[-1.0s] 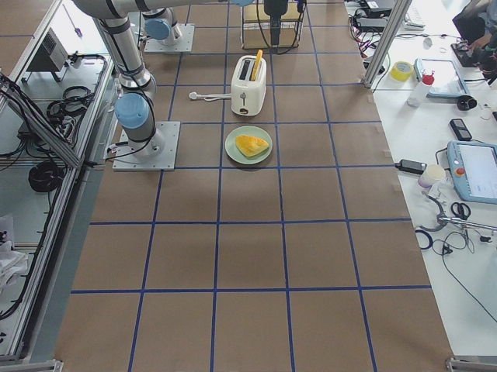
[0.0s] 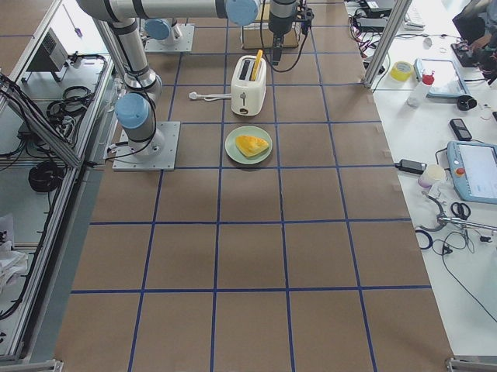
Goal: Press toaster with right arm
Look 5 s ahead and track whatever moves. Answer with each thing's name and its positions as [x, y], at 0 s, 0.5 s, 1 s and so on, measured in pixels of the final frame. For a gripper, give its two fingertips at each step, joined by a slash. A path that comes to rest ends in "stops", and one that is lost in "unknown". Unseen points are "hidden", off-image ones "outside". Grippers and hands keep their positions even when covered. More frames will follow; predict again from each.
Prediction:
black robot gripper: [275, 65]/[276, 64] [265, 79]/[267, 78] [255, 92]/[258, 92] [250, 93]/[252, 93] [244, 92]/[246, 92] [242, 95]/[245, 95] [242, 98]/[245, 98] [242, 100]/[245, 100] [242, 103]/[245, 103] stops

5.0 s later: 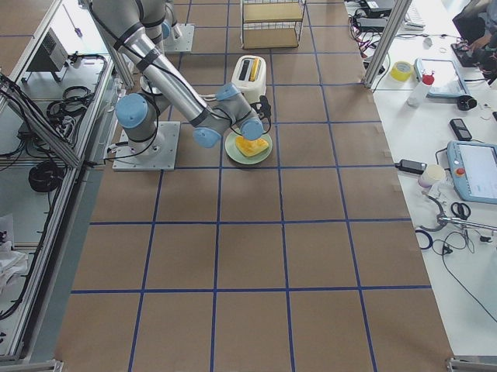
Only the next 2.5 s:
black robot gripper: [242, 105]/[245, 105] [248, 108]/[250, 108] [253, 111]/[256, 111] [259, 107]/[262, 107] [267, 88]/[269, 88] [274, 70]/[276, 69]

